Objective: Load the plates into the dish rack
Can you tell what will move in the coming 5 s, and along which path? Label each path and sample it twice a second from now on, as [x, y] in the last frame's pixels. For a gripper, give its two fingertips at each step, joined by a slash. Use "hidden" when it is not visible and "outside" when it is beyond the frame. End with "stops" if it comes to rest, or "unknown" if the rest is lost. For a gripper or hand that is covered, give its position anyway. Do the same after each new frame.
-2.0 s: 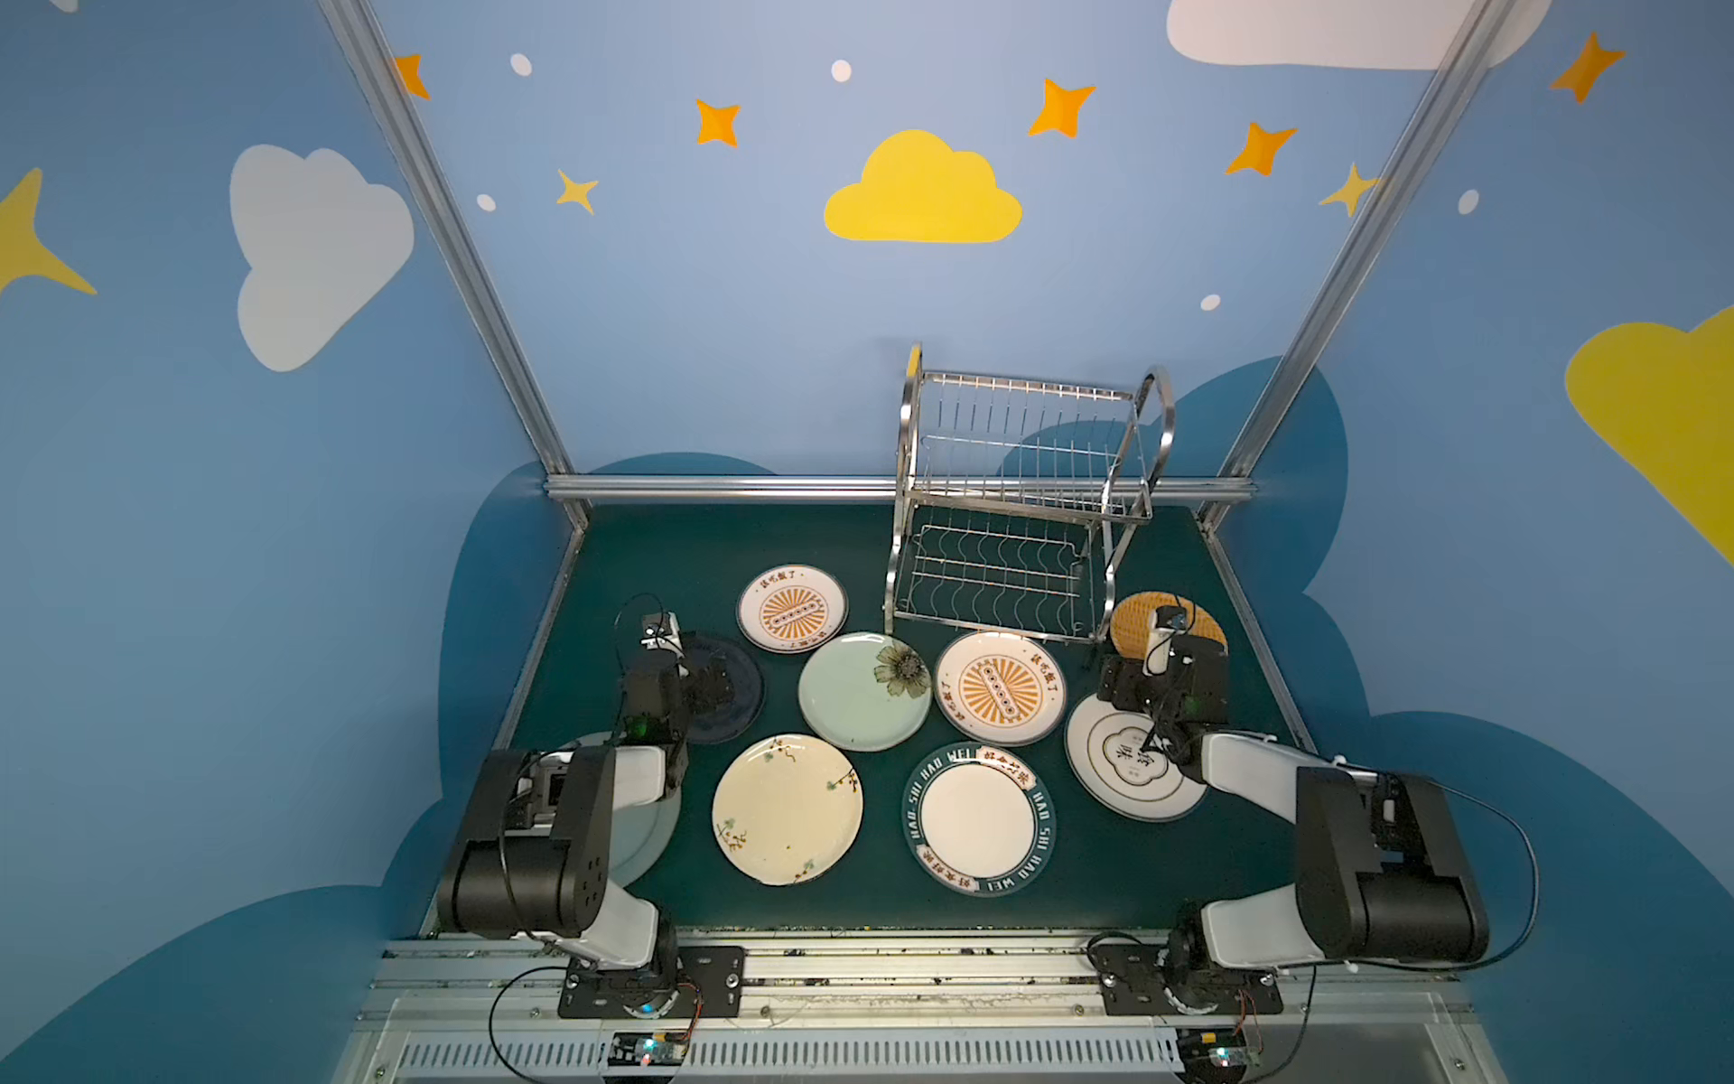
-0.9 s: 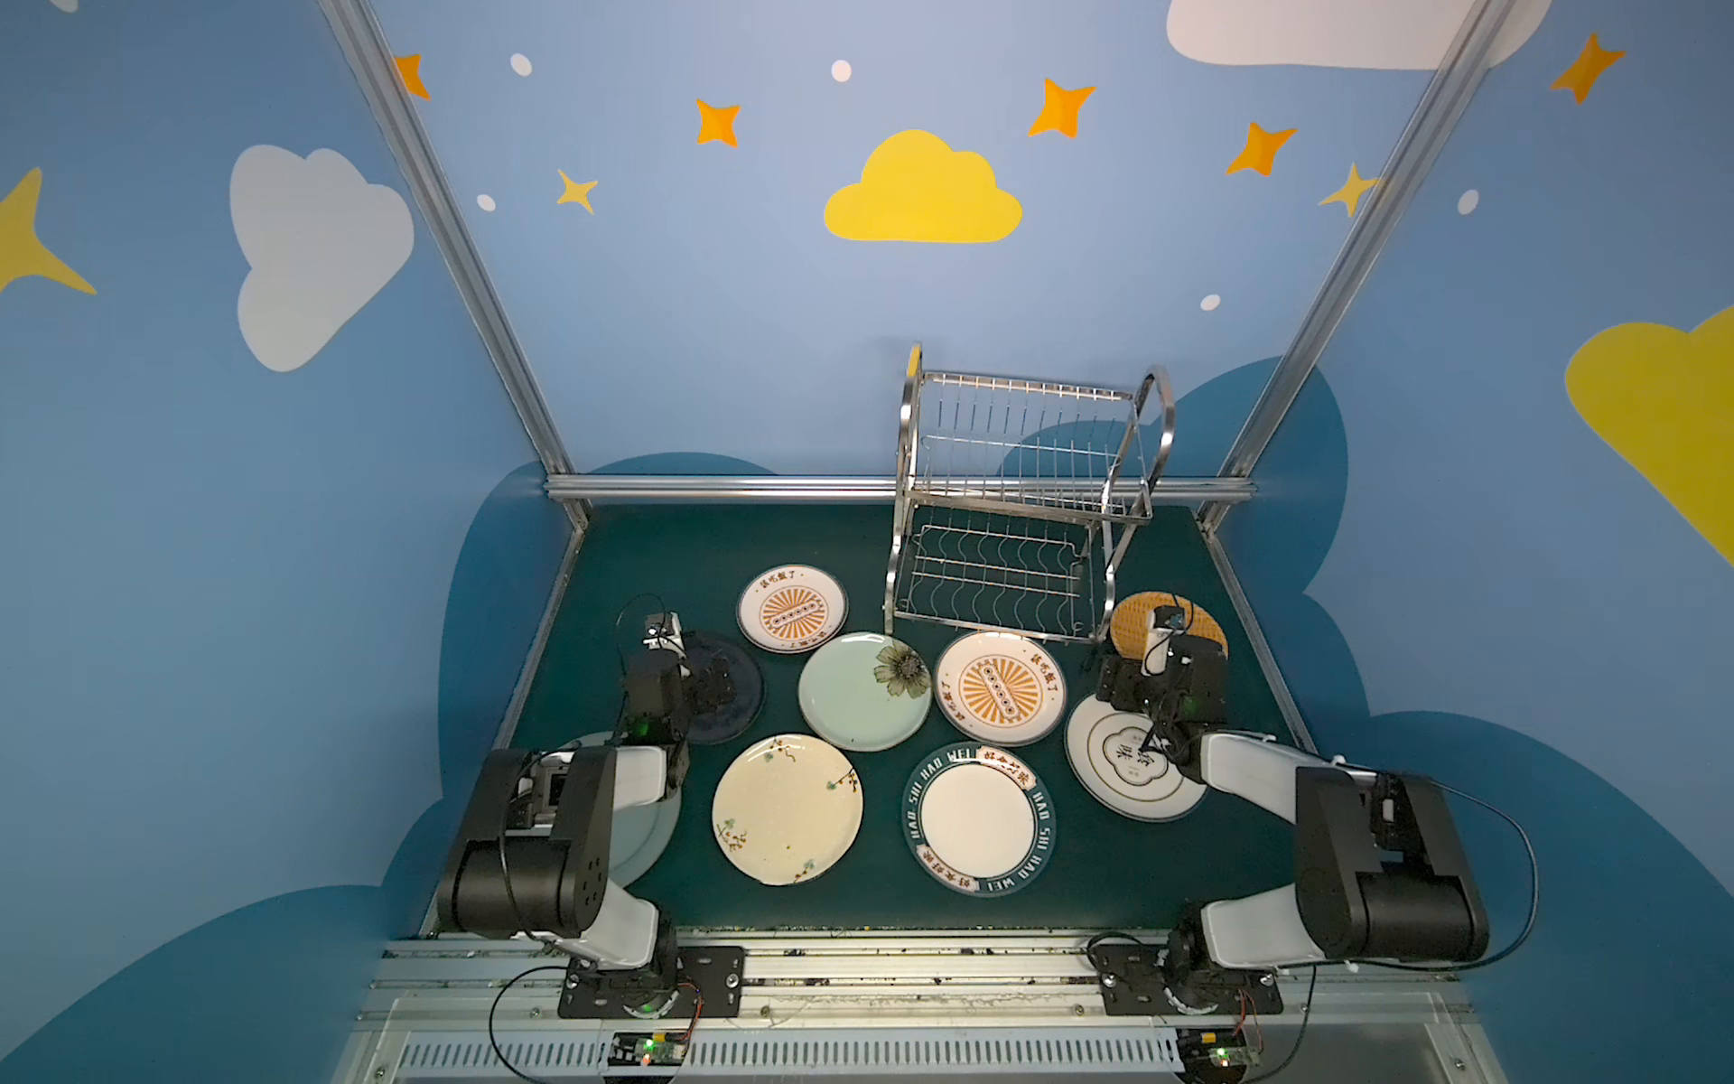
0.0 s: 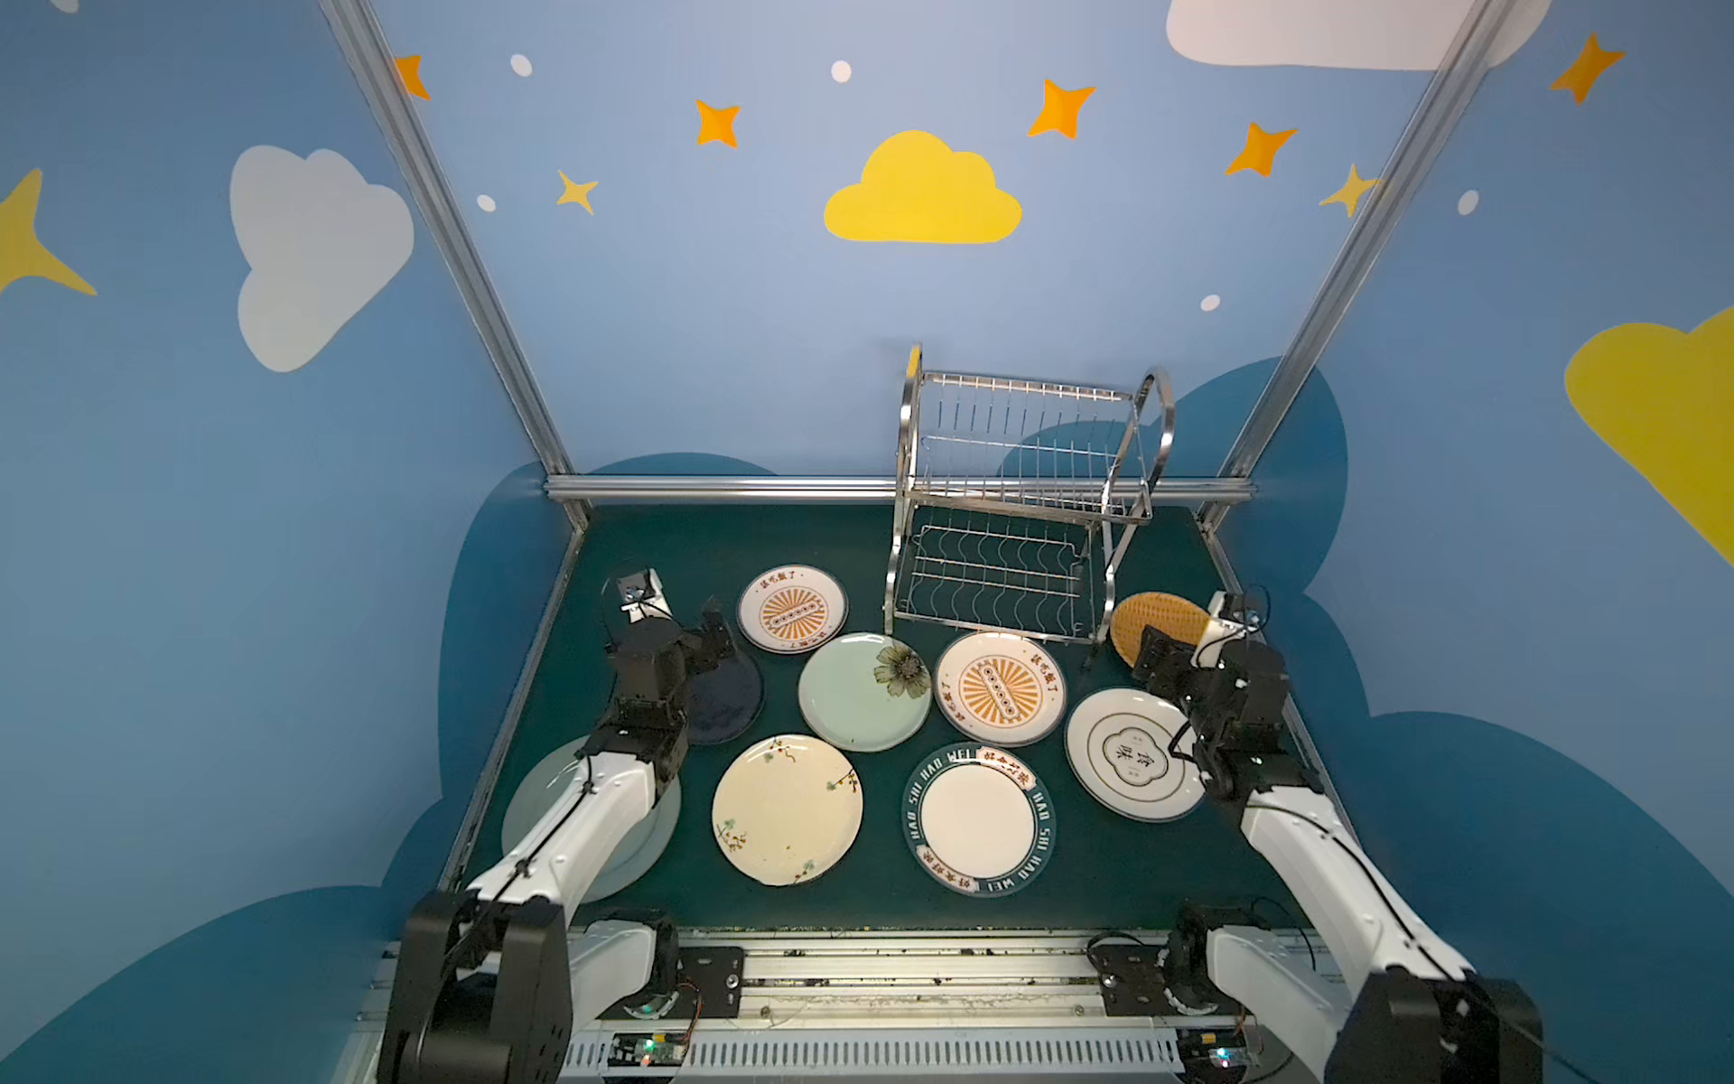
white plate with orange sunburst: [791, 607] [791, 607] [791, 607] [792, 607] [795, 607] [797, 607] [796, 596] [810, 592] [858, 623] [911, 648] [926, 660]
left gripper: [715, 610]/[734, 648] [731, 592]/[748, 625] [738, 570]/[752, 596] [743, 556]/[754, 575] [748, 573]/[756, 588] [753, 589]/[757, 602] [753, 595]/[754, 604] [763, 602]/[763, 610] [801, 635]/[801, 643] [846, 655]/[846, 663] [868, 646]/[868, 655]
right gripper: [1146, 629]/[1135, 675] [1117, 631]/[1113, 675] [1032, 668]/[1047, 711] [953, 705]/[986, 748] [950, 705]/[985, 748] [947, 705]/[984, 748] [947, 705]/[984, 748] [957, 688]/[991, 734] [978, 648]/[1011, 699] [972, 624]/[1000, 663] [972, 635]/[980, 649]

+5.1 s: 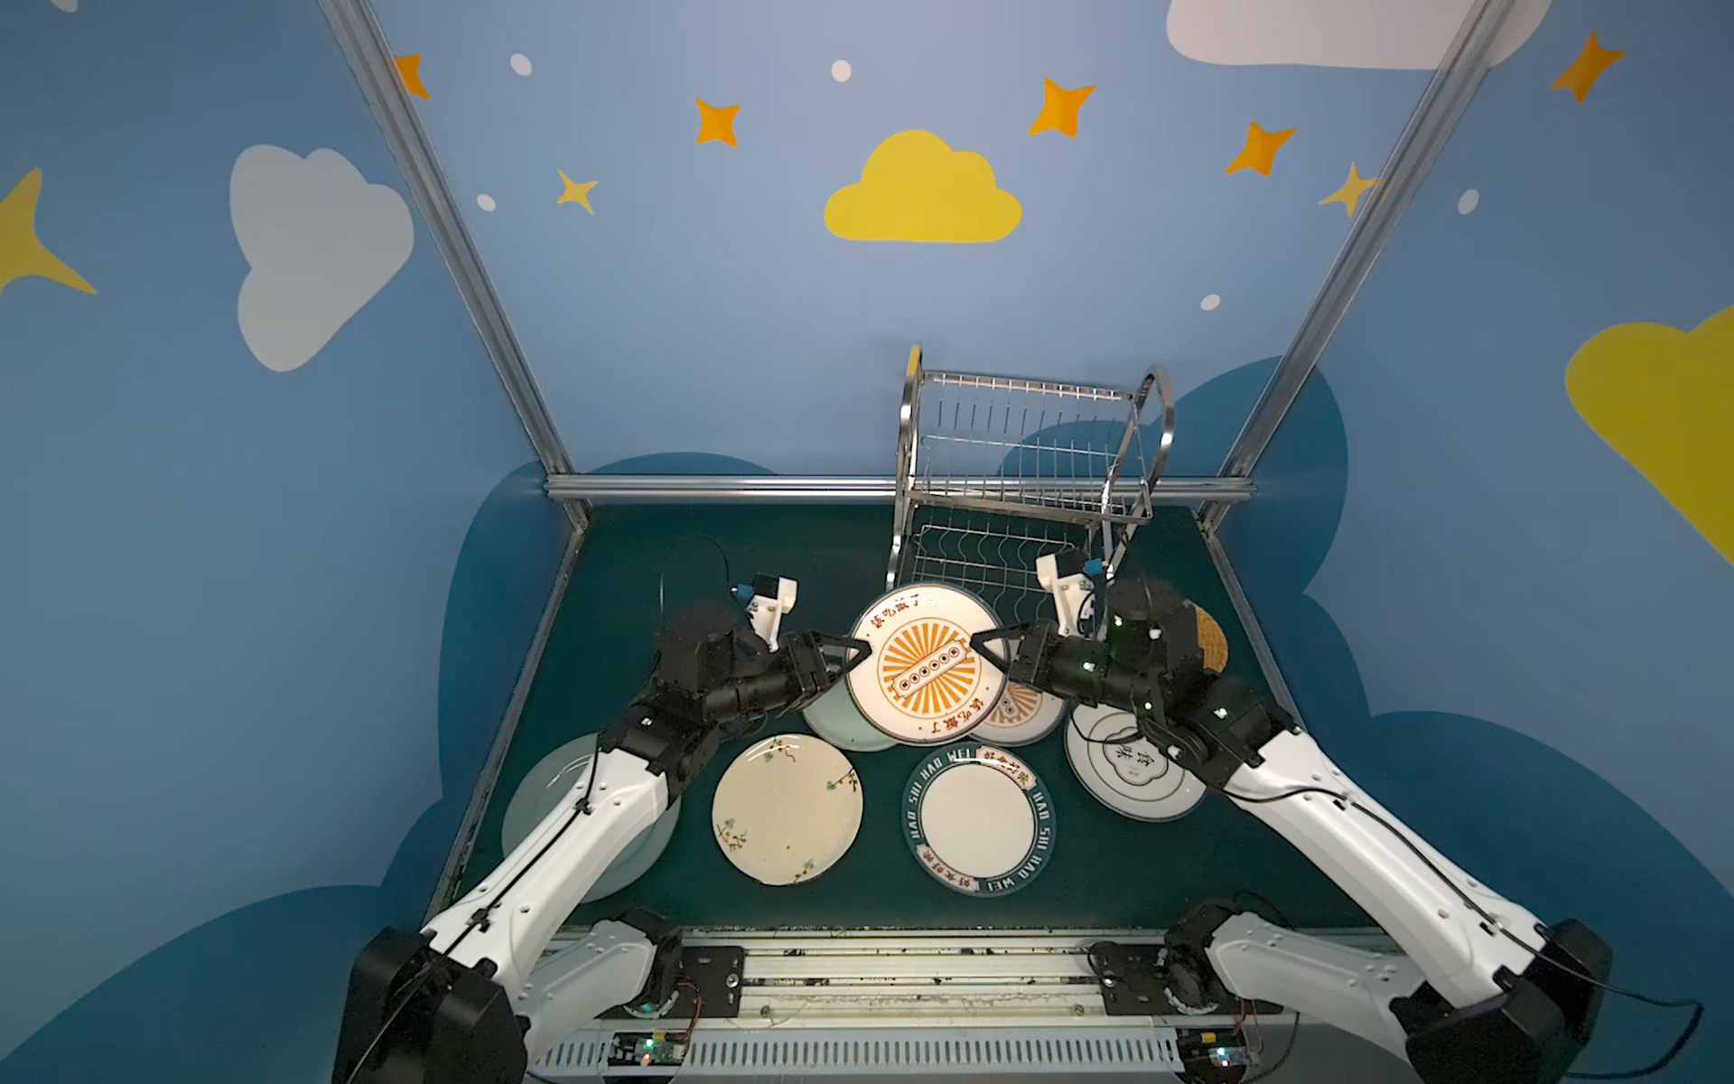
white plate with orange sunburst: [927, 661] [1008, 545] [1085, 448] hidden hidden hidden hidden hidden hidden [1130, 434] [1130, 434]
left gripper: [870, 645]/[870, 653] [810, 637]/[805, 653] [853, 652]/[852, 664] [858, 666]/[856, 675] [852, 663]/[850, 672] [848, 658]/[845, 666] [845, 656]/[843, 664] [845, 655]/[843, 664] [842, 653]/[842, 664] [837, 651]/[837, 663] [814, 659]/[814, 672]
right gripper: [973, 637]/[978, 648] [1062, 531]/[1067, 542] [1088, 454]/[1097, 456] [1106, 430]/[1117, 430] [1107, 426]/[1118, 426] [1104, 429]/[1115, 429] [1098, 434]/[1109, 434] [1100, 436]/[1112, 436] [1102, 433]/[1121, 433] [1095, 441]/[1127, 446] [1054, 519]/[1069, 556]

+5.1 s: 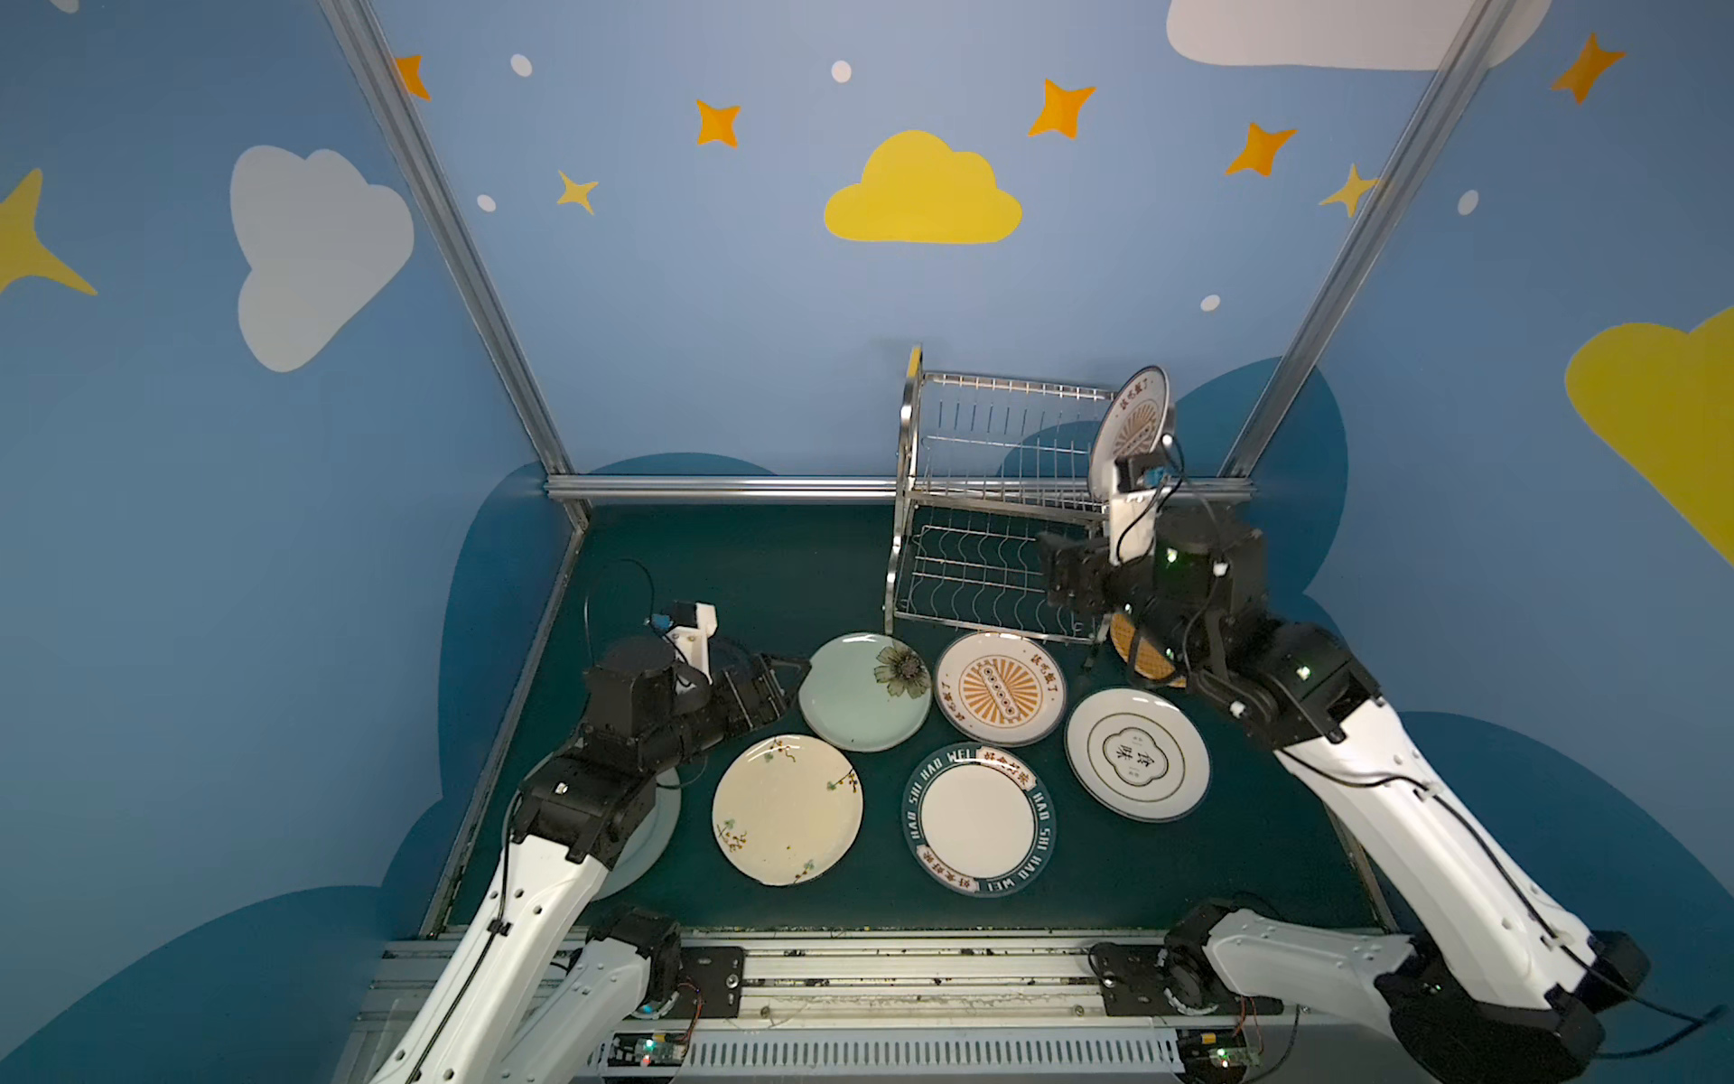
dark navy plate: [702, 688] [702, 688] [702, 688] [708, 673] [716, 652] [723, 622] [728, 603] [727, 602] [729, 609] [742, 595] [776, 580]
left gripper: [807, 661]/[807, 675] [743, 686]/[747, 703] [707, 699]/[704, 718] [716, 679]/[711, 694] [719, 659]/[715, 672] [716, 639]/[715, 653] [717, 631]/[717, 643] [715, 636]/[716, 647] [716, 648]/[719, 657] [725, 642]/[727, 650] [750, 635]/[753, 643]
right gripper: [1043, 539]/[1054, 585] [980, 654]/[1001, 697] [935, 702]/[965, 745] [935, 702]/[965, 745] [935, 702]/[965, 745] [935, 702]/[965, 745] [935, 702]/[965, 745] [933, 702]/[963, 745] [930, 704]/[960, 747] [932, 696]/[960, 740] [923, 655]/[951, 696]

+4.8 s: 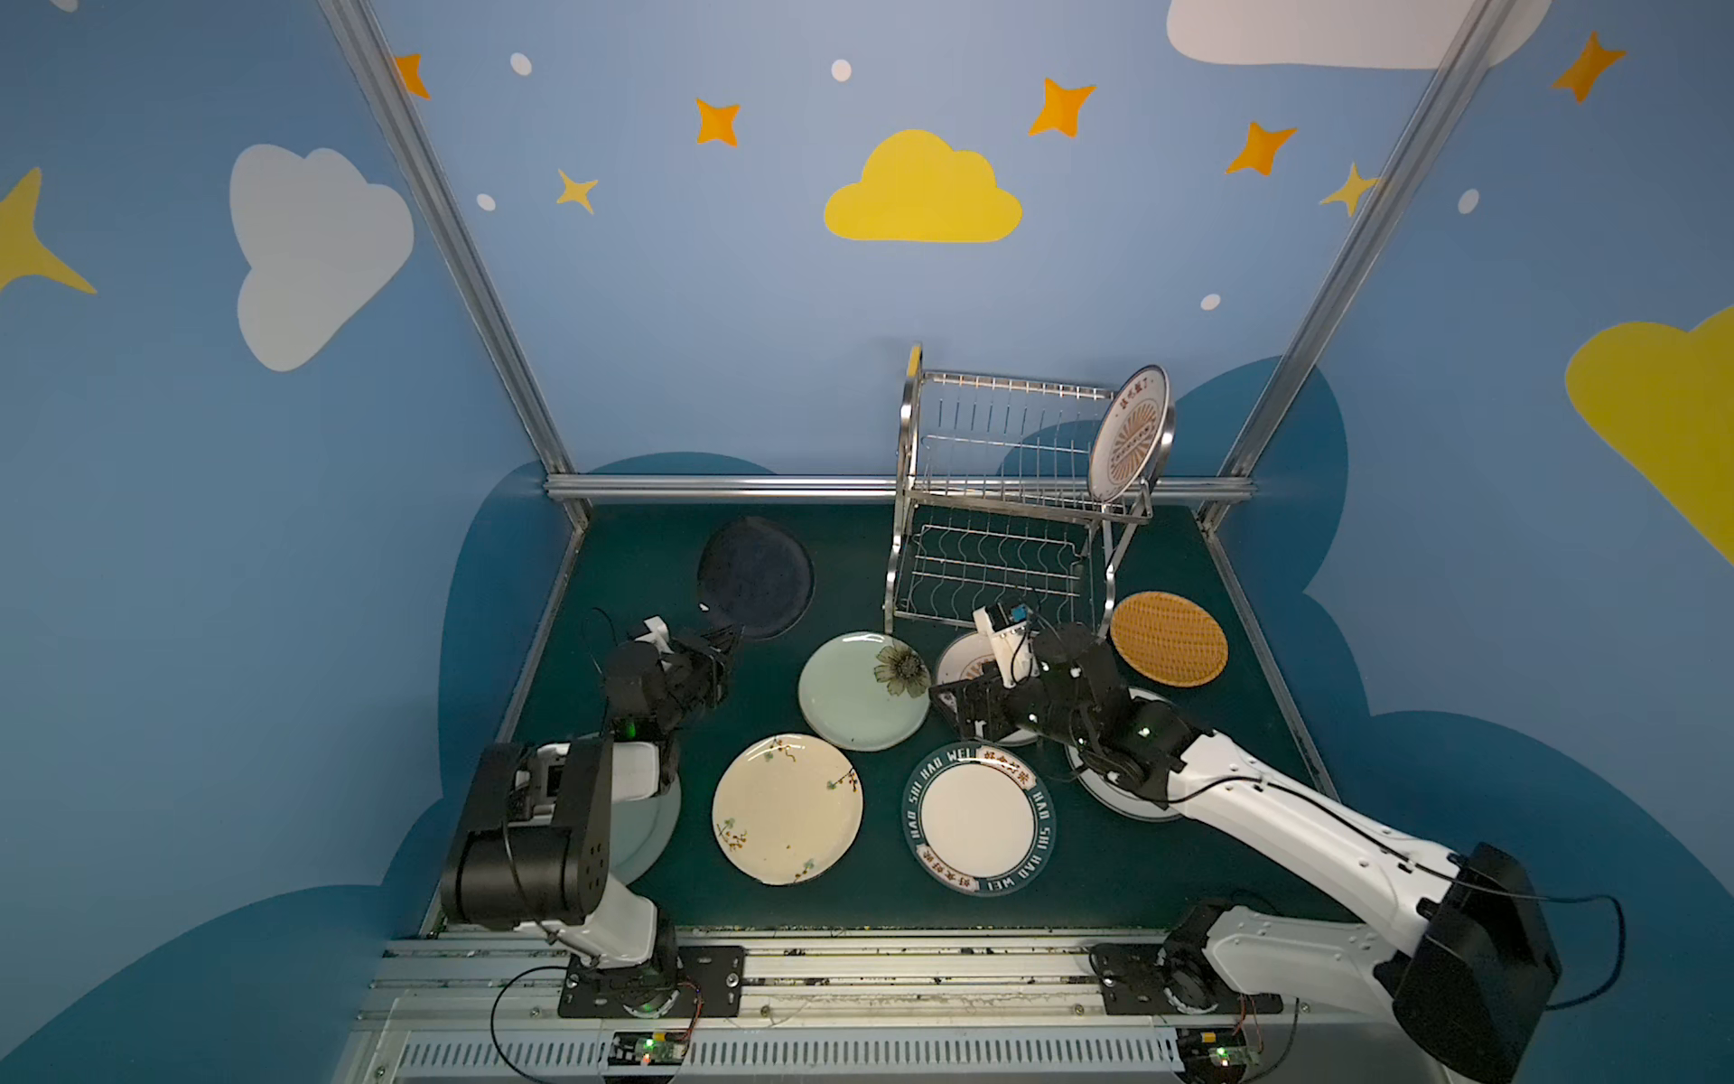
dark navy plate: [753, 577] [810, 585] [843, 596] [845, 594] [865, 587] [921, 572] [1062, 385] [1105, 406] [1107, 414] stops
left gripper: [732, 631]/[734, 640] [778, 640]/[780, 648] [807, 650]/[810, 659] [807, 648]/[810, 656] [795, 656]/[800, 668] [772, 677]/[783, 691] [818, 650]/[821, 661] [826, 645]/[829, 656] [824, 645]/[825, 654] stops
right gripper: [935, 688]/[962, 732] [905, 604]/[935, 642] [875, 588]/[897, 615] [893, 572]/[901, 588] [915, 567]/[919, 578] [962, 556]/[967, 566] [1097, 406]/[1105, 415] [1116, 417]/[1127, 417] [1109, 419]/[1119, 419] [1099, 422]/[1110, 422] [1093, 424]/[1104, 424]

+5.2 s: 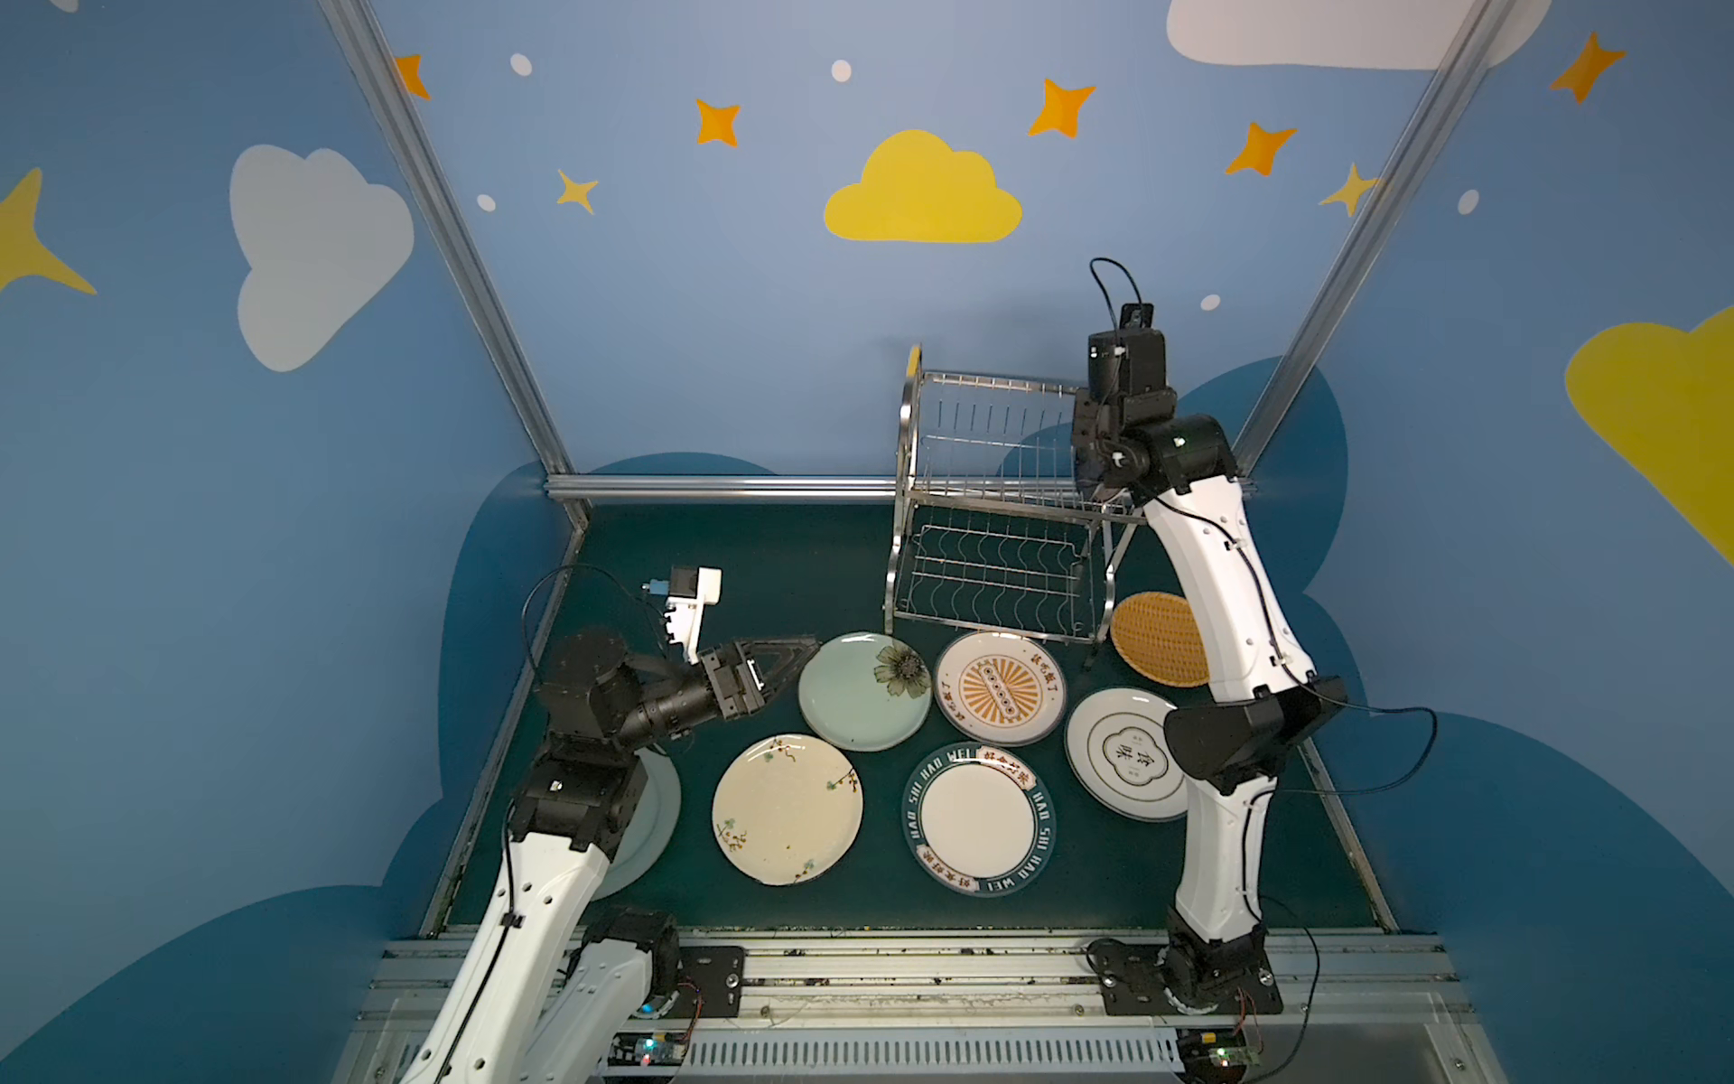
left gripper: [816, 637]/[816, 648] [815, 636]/[815, 647] [813, 634]/[813, 645] [813, 634]/[813, 645] [813, 634]/[813, 645] [780, 647]/[790, 661] [740, 664]/[761, 680] [683, 757]/[695, 784] [650, 821]/[650, 873] [657, 832]/[657, 880] [650, 816]/[650, 857]
right gripper: [1092, 425]/[1103, 425] [1088, 424]/[1107, 424] [1085, 415]/[1115, 416] [1089, 399]/[1121, 406] [1088, 389]/[1116, 401] [1032, 523]/[1058, 551] [965, 683]/[989, 729] [948, 697]/[975, 741] stops

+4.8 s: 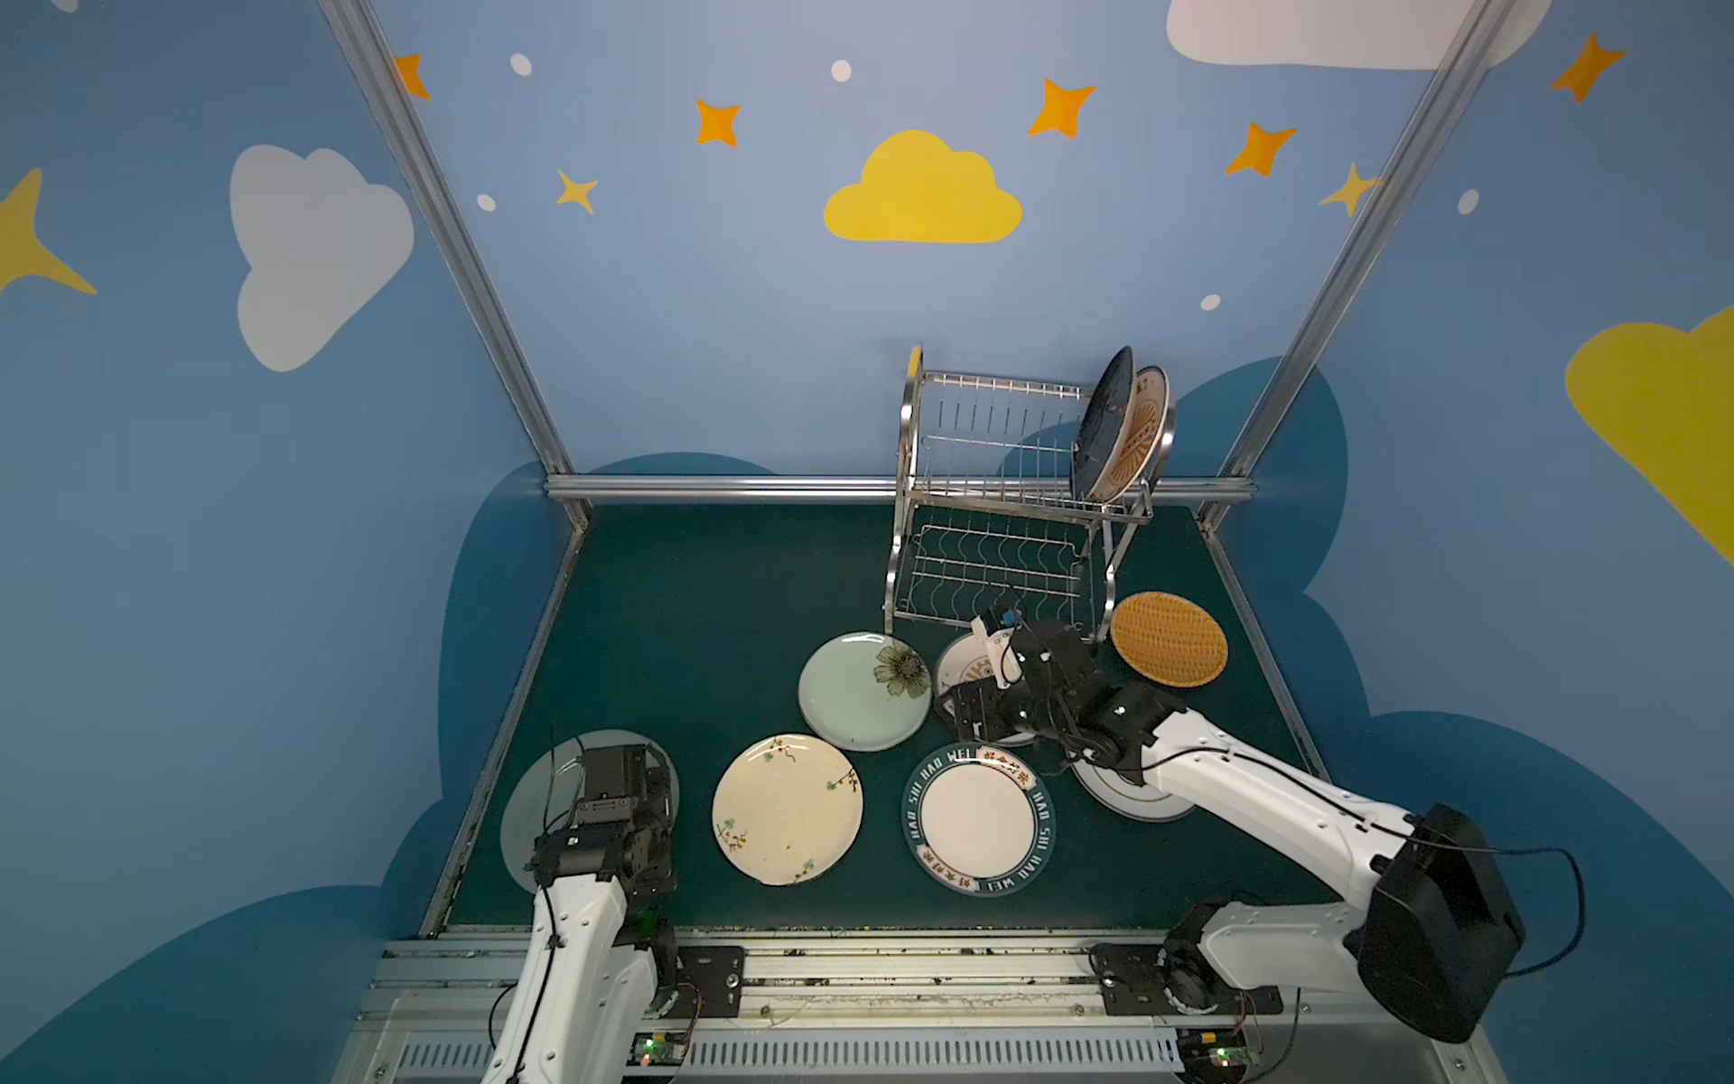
plain pale green plate: [591, 816] [564, 786] [558, 778] [558, 778] [555, 753] [561, 732] [570, 705] [592, 685] [630, 666] [661, 635] [669, 604]
left gripper: [656, 832]/[656, 875] [642, 791]/[642, 829] [607, 786]/[618, 821] [561, 778]/[572, 816] [558, 772]/[566, 805] [572, 772]/[577, 789] [577, 749]/[582, 760] [602, 725]/[608, 736] [633, 704]/[639, 714] [658, 676]/[664, 687] [667, 650]/[672, 661]

